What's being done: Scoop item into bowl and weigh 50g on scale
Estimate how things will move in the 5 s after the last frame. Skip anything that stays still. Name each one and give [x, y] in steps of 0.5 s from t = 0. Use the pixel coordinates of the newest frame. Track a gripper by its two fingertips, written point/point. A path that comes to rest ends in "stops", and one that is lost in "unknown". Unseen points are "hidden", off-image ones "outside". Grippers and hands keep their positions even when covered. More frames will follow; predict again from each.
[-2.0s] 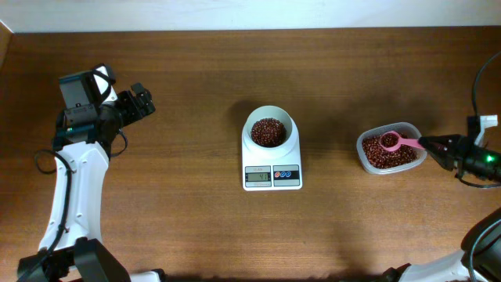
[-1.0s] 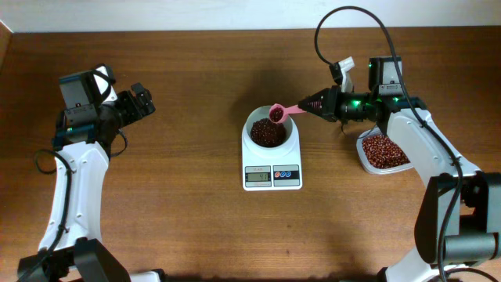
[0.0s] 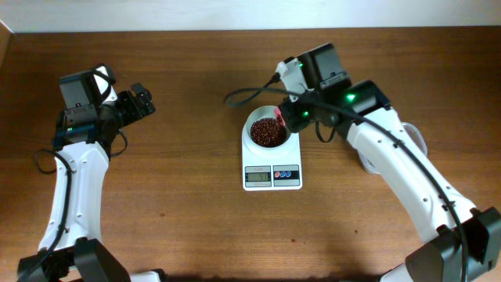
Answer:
pink plastic scoop: [280, 117] hidden [276, 119] [270, 129] [272, 129] [282, 116] [283, 117] [281, 122] [280, 122] [275, 120] [272, 128]
robot's right gripper: [285, 109]/[285, 109] [286, 108]/[286, 108] [278, 114]/[279, 114] [275, 122]/[275, 122] [269, 127]/[269, 127] [297, 104]/[297, 104] [296, 101]/[296, 101] [286, 112]/[286, 112] [283, 111]/[283, 111] [278, 113]/[278, 113] [275, 123]/[275, 123]

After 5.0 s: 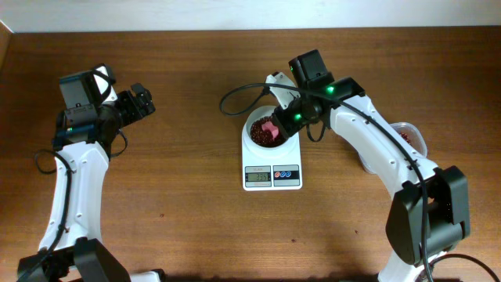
pink plastic scoop: [272, 128] [273, 129] [281, 110] [336, 103] [409, 148] [406, 142] [392, 137] [327, 133] [275, 129] stops
white round bowl: [268, 128] [268, 128] [268, 128] [268, 128] [268, 128] [268, 128] [268, 128] [268, 128] [268, 129] [263, 133] [258, 136]
robot's right gripper: [275, 123]/[275, 123] [281, 119]/[281, 119] [298, 101]/[298, 101] [359, 98]/[359, 98] [429, 141]/[429, 141] [415, 128]/[415, 128] [396, 117]/[396, 117] [262, 111]/[263, 111] [273, 119]/[273, 119] [264, 126]/[264, 126] [281, 112]/[281, 112]

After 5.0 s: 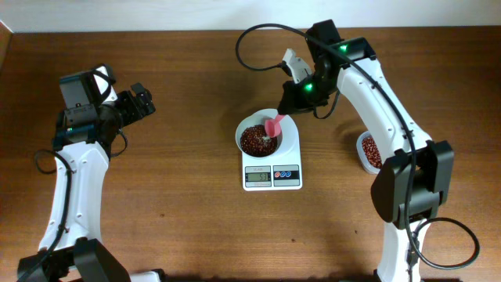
pink plastic scoop: [275, 125] [289, 125] [273, 119] [268, 117] [273, 119] [277, 122] [281, 122] [283, 117] [285, 112] [354, 128] [407, 147]
white round bowl: [258, 136] [273, 132] [275, 132] [274, 132] stops
robot's right gripper: [281, 112]/[281, 112] [294, 112]/[294, 112] [278, 107]/[279, 107] [273, 104]/[273, 104] [276, 105]/[276, 105] [275, 108]/[276, 108] [271, 114]/[271, 113] [282, 99]/[283, 99] [290, 96]/[290, 96] [382, 105]/[382, 105] [434, 130]/[434, 130]

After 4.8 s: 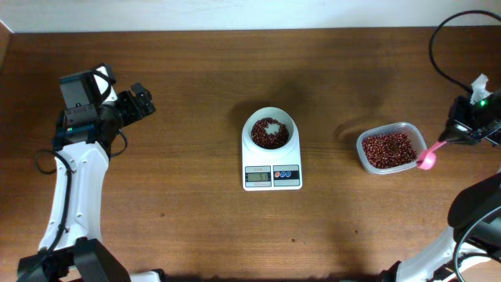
pink plastic scoop: [430, 154] [373, 135] [316, 116] [274, 119] [268, 127] [264, 133] [267, 124] [269, 118] [281, 112] [279, 114] [281, 108]
robot's right gripper: [442, 140]/[442, 140] [415, 120]/[415, 120] [346, 104]/[346, 104] [270, 111]/[270, 111] [269, 116]/[269, 116] [266, 123]/[266, 123] [277, 110]/[277, 110] [281, 105]/[281, 105] [289, 100]/[289, 100] [279, 102]/[279, 102] [284, 98]/[284, 98]

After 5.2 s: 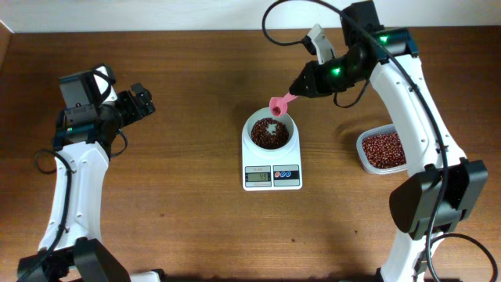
pink plastic scoop: [282, 103] [280, 104] [350, 117] [405, 135] [409, 140] [402, 141] [395, 141] [397, 138] [403, 135] [396, 130] [397, 131]
robot's left gripper: [116, 110]/[149, 94] [116, 110]/[149, 94] [116, 110]/[149, 94] [116, 110]/[149, 94] [116, 110]/[149, 94] [116, 110]/[149, 94] [116, 110]/[149, 94] [116, 110]/[149, 94] [116, 110]/[149, 94] [116, 110]/[149, 94] [115, 81]/[148, 68]
robot's right gripper: [292, 90]/[292, 90] [291, 91]/[291, 91] [376, 96]/[376, 96] [428, 126]/[428, 126] [412, 120]/[412, 120] [404, 126]/[404, 126] [381, 129]/[420, 130] [402, 118]/[433, 135] [415, 123]/[423, 128] [404, 115]/[434, 133] [403, 120]/[433, 139]

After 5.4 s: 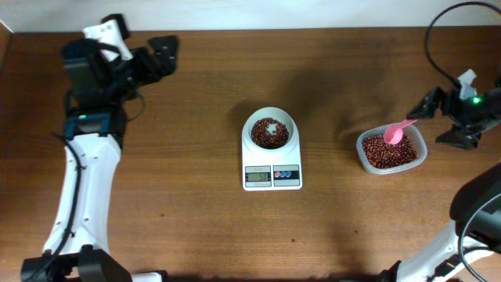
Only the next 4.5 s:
pink plastic scoop: [398, 131] [406, 110] [400, 73] [368, 74] [366, 98] [364, 121] [364, 121] [363, 120] [378, 126] [397, 136]
robot's left gripper: [148, 50]/[177, 39] [264, 85]/[286, 82] [356, 103]/[367, 103] [365, 89]/[379, 84] [335, 115]/[358, 113] [223, 89]/[251, 78] [212, 94]/[242, 83] stops
robot's right gripper: [409, 117]/[435, 139] [427, 103]/[438, 126] [441, 63]/[429, 82] [378, 61]/[369, 73] [379, 84]/[387, 94] [345, 88]/[366, 81] [354, 118]/[368, 107] [363, 125]/[367, 121] [370, 98]/[374, 97] [399, 130]/[407, 133]

